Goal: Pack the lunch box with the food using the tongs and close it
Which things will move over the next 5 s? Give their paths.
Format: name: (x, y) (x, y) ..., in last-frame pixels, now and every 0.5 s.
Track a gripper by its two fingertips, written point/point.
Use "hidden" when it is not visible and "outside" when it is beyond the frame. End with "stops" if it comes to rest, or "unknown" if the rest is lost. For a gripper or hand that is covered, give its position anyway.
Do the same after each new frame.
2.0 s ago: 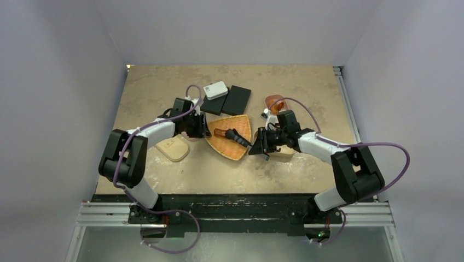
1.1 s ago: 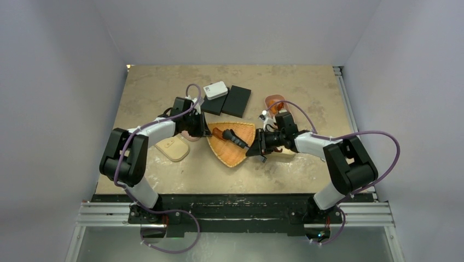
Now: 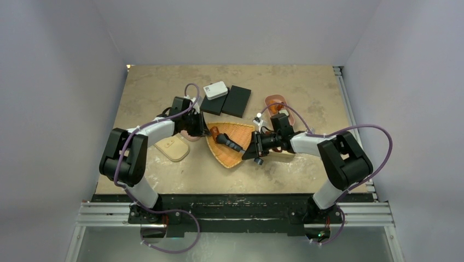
black-tipped metal tongs: (240, 149) (241, 146) (245, 143) (246, 147) (242, 153) (240, 154) (239, 153) (237, 150) (236, 150) (237, 159) (236, 167)
short brown sausage piece: (215, 132) (218, 135) (225, 139) (229, 141) stops
robot's left gripper: (209, 134)/(211, 134) (209, 134)/(211, 134) (209, 134)/(211, 133) (209, 134)/(211, 133) (209, 134)/(211, 133) (209, 133)/(211, 133) (206, 133)/(211, 133) (200, 123)/(209, 124) (215, 128)/(222, 140) (231, 151)/(234, 168) (235, 159)/(235, 169)
robot's right gripper: (242, 158)/(243, 158) (240, 153)/(241, 153) (245, 153)/(246, 153) (245, 156)/(250, 154) (242, 160)/(248, 158) (243, 164)/(250, 162) (243, 167)/(255, 163) (243, 166)/(246, 165) (240, 165)/(244, 163) (245, 172)/(248, 170) (245, 178)/(248, 176)

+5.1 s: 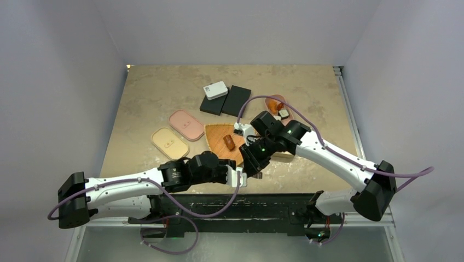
black-tipped metal tongs: (236, 168) (231, 161) (226, 139) (224, 131) (225, 133) (225, 134) (224, 133) (220, 129) (221, 132) stops
robot's left gripper: (235, 163)/(235, 169) (231, 161)/(232, 165) (226, 139)/(228, 142) (228, 132)/(230, 135) (229, 134)/(231, 137) (229, 136)/(231, 139) (228, 135)/(231, 138) (224, 130)/(226, 133) (224, 134)/(227, 136) (225, 135)/(227, 138) (223, 131)/(229, 140)
robot's right gripper: (245, 177)/(247, 175) (237, 151)/(249, 145) (241, 122)/(255, 119) (221, 130)/(232, 126) (218, 126)/(231, 124) (216, 125)/(229, 124) (219, 122)/(231, 120) (221, 119)/(238, 116) (217, 124)/(225, 122) (217, 122)/(221, 122) (222, 118)/(225, 118)

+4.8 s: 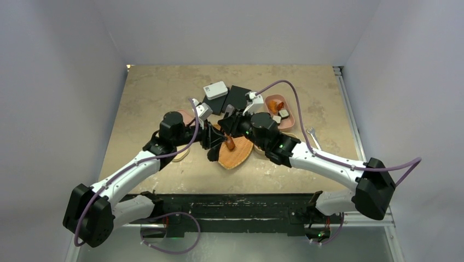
black-tipped metal tongs: (221, 133) (229, 130) (234, 129) (232, 129) (229, 131) (228, 134) (230, 134) (235, 132) (245, 132) hidden hidden
robot's left gripper: (225, 134)/(227, 138) (217, 126)/(226, 136) (199, 117)/(213, 125) stops
robot's right gripper: (219, 121)/(222, 121) (232, 115)/(235, 115) (231, 117)/(236, 116) (230, 117)/(235, 115) (226, 120)/(231, 118) (226, 123)/(226, 123) (229, 120)/(230, 120) (234, 118)/(235, 118) (245, 117)/(247, 117) (270, 110)/(272, 110) (285, 114)/(287, 114)

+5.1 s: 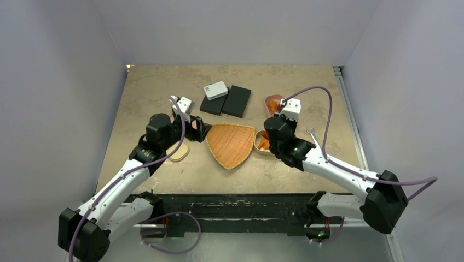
cream lunch box lid: (172, 145) (172, 145) (172, 145) (172, 145) (172, 145) (172, 145) (172, 145) (172, 145) (173, 144) (174, 132) (196, 123)
robot's left gripper: (197, 117)/(211, 125) (197, 117)/(211, 125) (196, 117)/(211, 125) (196, 117)/(210, 124) (196, 117)/(211, 123) (182, 124)/(195, 123) (156, 139)/(164, 132) (158, 148)/(163, 143) (159, 145)/(161, 144) (161, 133)/(163, 132) (184, 119)/(185, 119)
robot's right gripper: (287, 116)/(289, 117) (287, 118)/(291, 119) (287, 113)/(293, 115) (292, 106)/(299, 108) (290, 109)/(299, 111) (279, 111)/(288, 112) (268, 114)/(277, 114) (270, 111)/(279, 111) (270, 110)/(279, 110) (264, 112)/(275, 110) (235, 123)/(242, 119)

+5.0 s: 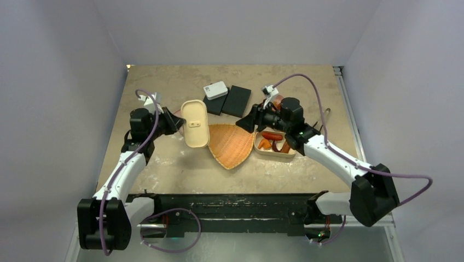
cream lunch box lid: (195, 123) (210, 126) (211, 126) (243, 110) (254, 119) (256, 120) (257, 122) (251, 122) (261, 130) (270, 136) (274, 139)
robot's left gripper: (183, 120)/(184, 120) (200, 119)/(201, 120) (201, 119)/(202, 120) (194, 117)/(205, 119) (219, 102)/(226, 97) (239, 114)/(246, 107) (246, 115)/(247, 114) (239, 117)/(240, 117) (251, 124)/(252, 123) (259, 131)/(260, 131) (261, 134)/(262, 133)
robot's right gripper: (236, 122)/(243, 119) (215, 128)/(222, 123) (219, 121)/(220, 121) (249, 108)/(250, 108) (256, 122)/(257, 122) (248, 127)/(248, 127) (249, 132)/(253, 129) (244, 132)/(265, 122) (269, 112)/(289, 112) (278, 117)/(295, 120) (277, 118)/(294, 121)

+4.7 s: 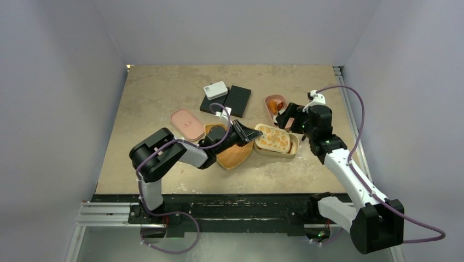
robot's left gripper: (261, 133)/(262, 132) (259, 137)/(261, 135) (257, 136)/(266, 134) (246, 136)/(259, 136) (252, 127)/(263, 128) (252, 128)/(262, 130) (257, 130)/(260, 130) (257, 131)/(260, 131) (257, 133)/(259, 133) (256, 136)/(259, 136) (252, 134)/(261, 136)
robot's right gripper: (277, 118)/(294, 121) (277, 117)/(294, 120) (279, 117)/(296, 120) (280, 118)/(298, 121) (281, 121)/(298, 125) (283, 129)/(298, 134) (283, 131)/(298, 136) (284, 131)/(299, 137) (286, 133)/(300, 139) (287, 133)/(299, 139) (289, 131)/(304, 137)

